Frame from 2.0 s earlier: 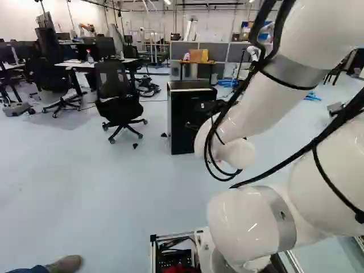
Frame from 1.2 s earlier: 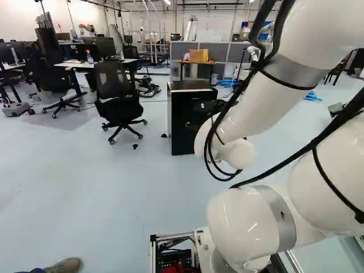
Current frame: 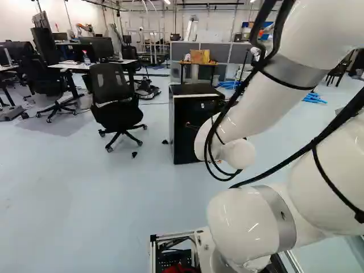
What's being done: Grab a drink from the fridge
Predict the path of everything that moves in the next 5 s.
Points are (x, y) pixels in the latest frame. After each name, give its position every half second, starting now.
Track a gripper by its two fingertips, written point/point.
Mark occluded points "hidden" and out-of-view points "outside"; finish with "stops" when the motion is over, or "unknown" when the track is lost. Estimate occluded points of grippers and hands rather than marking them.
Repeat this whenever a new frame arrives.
black mini fridge door: (197, 129) (200, 133) (204, 137) (208, 142) (210, 145) stops
robot's right gripper: (188, 124)/(213, 123) (188, 124)/(213, 123) (188, 124)/(213, 123) (188, 124)/(213, 123) (188, 124)/(213, 123) (188, 124)/(213, 123) (189, 121)/(214, 122) (185, 117)/(209, 117) (182, 113)/(206, 115) (180, 114)/(203, 116) (180, 115)/(202, 119)

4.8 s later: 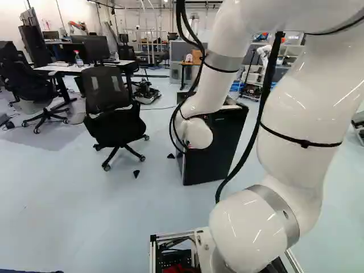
robot's right gripper: (180, 114)/(202, 118) (181, 116)/(202, 120) (181, 118)/(202, 123) (182, 120)/(202, 125) (182, 117)/(202, 123) (183, 114)/(202, 121) (183, 112)/(202, 120) (186, 112)/(204, 120) (187, 113)/(205, 122) stops

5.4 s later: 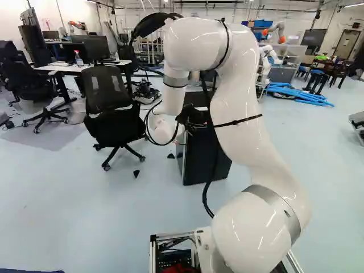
black mini fridge door: (211, 146) (211, 146) (212, 149) (213, 152) (215, 155) (215, 156) (218, 159) (221, 163) (226, 166) (233, 169) (240, 170)
robot's right gripper: (188, 115)/(205, 124) (189, 115)/(206, 124) (191, 116)/(208, 126) (193, 118)/(210, 129) (196, 122)/(214, 134) (201, 125)/(220, 136) (206, 127)/(227, 140) (216, 132)/(237, 146) (227, 137)/(248, 154) (241, 141)/(259, 161) (255, 145)/(268, 169)

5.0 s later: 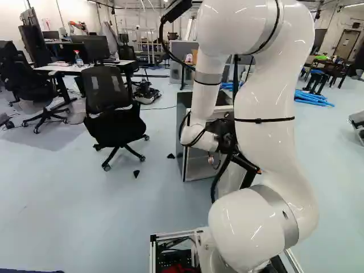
black mini fridge door: (240, 170) (246, 170) (252, 169) (258, 167) (261, 165) stops
robot's right gripper: (256, 145)/(268, 169) (267, 149)/(272, 174) (277, 149)/(277, 173) (287, 149)/(283, 171) (290, 148)/(285, 170) (281, 141)/(288, 164) (266, 135)/(283, 156) (248, 133)/(270, 150) (232, 133)/(254, 146) (220, 138)/(241, 147) (211, 141)/(231, 147)

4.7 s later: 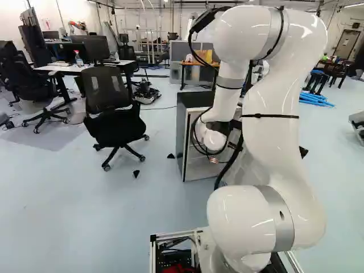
robot's right gripper: (216, 139)/(237, 147) (207, 142)/(227, 147) (197, 146)/(217, 148) (195, 145)/(214, 146) (195, 145)/(213, 146) (196, 147)/(213, 148) (198, 145)/(215, 146) (199, 142)/(216, 143) (198, 139)/(214, 140) stops

